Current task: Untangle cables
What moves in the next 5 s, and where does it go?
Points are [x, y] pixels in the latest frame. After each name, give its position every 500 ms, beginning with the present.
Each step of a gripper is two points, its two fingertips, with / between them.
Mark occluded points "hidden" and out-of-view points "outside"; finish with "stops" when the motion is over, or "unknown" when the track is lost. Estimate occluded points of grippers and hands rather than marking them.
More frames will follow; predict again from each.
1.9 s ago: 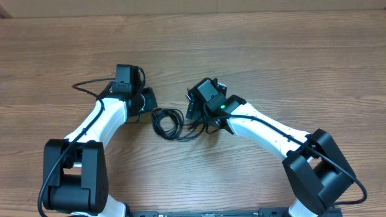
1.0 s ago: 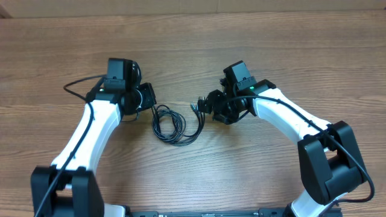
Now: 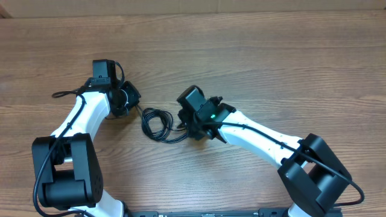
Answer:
robot's left gripper: [135, 101]/[137, 99] [135, 102]/[143, 96] [137, 102]/[145, 96] [136, 101]/[143, 97] [142, 104]/[147, 102] [140, 115]/[152, 109] [134, 113]/[141, 110] [125, 113]/[134, 108] [139, 111]/[148, 106] [148, 109]/[155, 107] [149, 112]/[150, 111]
robot's right gripper: [183, 123]/[189, 131] [180, 130]/[187, 138] [181, 133]/[185, 137] [168, 112]/[168, 112] [168, 114]/[168, 114] [172, 107]/[172, 107] stops

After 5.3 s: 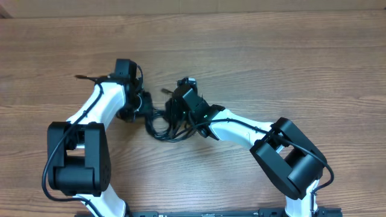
black cable bundle: [168, 121] [159, 103] [167, 101] [157, 102] [150, 103] [150, 102] [151, 102] [148, 101] [139, 93] [148, 92] [158, 91]
robot's left gripper: [146, 113]/[146, 113] [142, 87]/[142, 87] [158, 83]/[158, 83] [140, 76]/[140, 76] [103, 110]/[119, 102] [118, 99]/[129, 94] [120, 94]/[130, 91] [123, 99]/[128, 98] [118, 79]/[119, 79] [148, 67]/[148, 67] [147, 72]/[147, 72]
robot's right gripper: [166, 111]/[178, 110] [159, 115]/[181, 113] [161, 104]/[185, 103] [171, 101]/[196, 101] [154, 121]/[165, 120] [149, 118]/[160, 117] [149, 117]/[161, 117] [149, 117]/[161, 117] [150, 120]/[165, 119] [148, 109]/[159, 117] [151, 101]/[161, 111]

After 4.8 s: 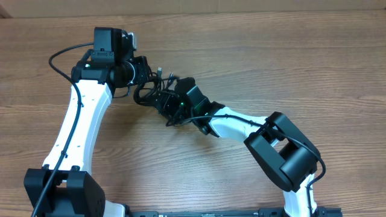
black cable bundle: [153, 91] [165, 92] [167, 91] [166, 89] [165, 87] [164, 85] [168, 86] [182, 84] [178, 82] [170, 80] [162, 78]
robot's left gripper: [146, 72]/[146, 72] [163, 74]/[163, 74] [138, 61]/[138, 61] [133, 78]/[146, 78] [142, 74]/[152, 75] [155, 57]/[155, 57] [162, 67]/[162, 67] [157, 62]/[157, 62] [119, 71]/[134, 68] [149, 79]/[153, 77] [168, 54]/[169, 54]
robot's right gripper: [147, 106]/[158, 115] [155, 103]/[166, 113] [172, 99]/[186, 107] [170, 101]/[183, 107] [169, 101]/[183, 107] [157, 102]/[172, 107] [158, 97]/[170, 108] [184, 95]/[192, 102] [186, 94]/[196, 100] [184, 93]/[195, 100] [170, 97]/[187, 101]

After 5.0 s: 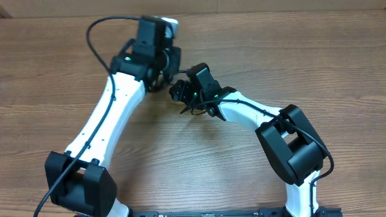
black cable bundle: [162, 78] [167, 90] [173, 109] [172, 120] [179, 122] [180, 122] stops
robot's left gripper: [168, 54]/[169, 54] [155, 76]/[155, 76] [191, 105]/[208, 114] [144, 109]/[155, 107] [156, 120]/[160, 119] [158, 120]/[164, 118] [161, 119]/[169, 118] [164, 118]/[171, 117] [163, 117]/[171, 116] [163, 117]/[171, 116] [153, 107]/[169, 105]
robot's right gripper: [170, 97]/[187, 101] [195, 96]/[208, 104] [244, 94]/[258, 104] [204, 107]/[214, 106] [171, 126]/[185, 116] [180, 129]/[190, 121] [180, 130]/[187, 125] [181, 131]/[188, 125] [163, 129]/[163, 129] [224, 104]/[225, 105] [219, 108]/[245, 112]

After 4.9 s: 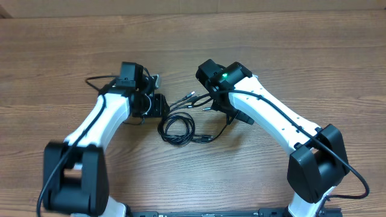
black cable bundle: [183, 125] [182, 118] [180, 110] [176, 102] [176, 104] [176, 106] [177, 108] [183, 111] [184, 112] [184, 113] [189, 111]
robot's left gripper: [160, 113]/[169, 113] [149, 137]/[164, 131] [162, 135]/[171, 128] [155, 99]/[155, 99] [143, 105]/[155, 97] [157, 113]/[163, 109] [160, 114]/[161, 113] [170, 104]/[172, 103] [161, 107]/[165, 104] [163, 106]/[164, 106] [179, 97]/[179, 97]
robot's right gripper: [231, 110]/[256, 116] [200, 106]/[223, 109] [197, 115]/[219, 118] [200, 104]/[215, 106] [215, 127]/[220, 129] [211, 122]/[219, 126] [214, 120]/[221, 124] [183, 110]/[203, 117] [183, 107]/[198, 113] [181, 110]/[196, 115] [192, 118]/[198, 120]

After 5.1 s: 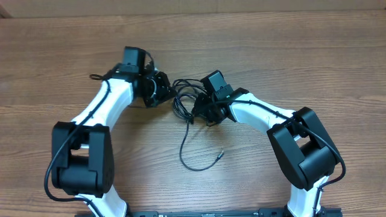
black cable bundle: [191, 111] [188, 114] [188, 114] [186, 112] [184, 111] [182, 111] [182, 111] [182, 111] [182, 110] [178, 105] [173, 108]
robot's left gripper: [175, 93]/[175, 93] [163, 103]/[168, 99] [169, 110]/[173, 108] [173, 103]/[173, 103] [152, 82]/[152, 82] [130, 105]/[143, 94] [166, 90]/[175, 88] [169, 98]/[173, 97] [176, 92]/[176, 92] [141, 75]/[141, 75] [109, 107]/[110, 107]

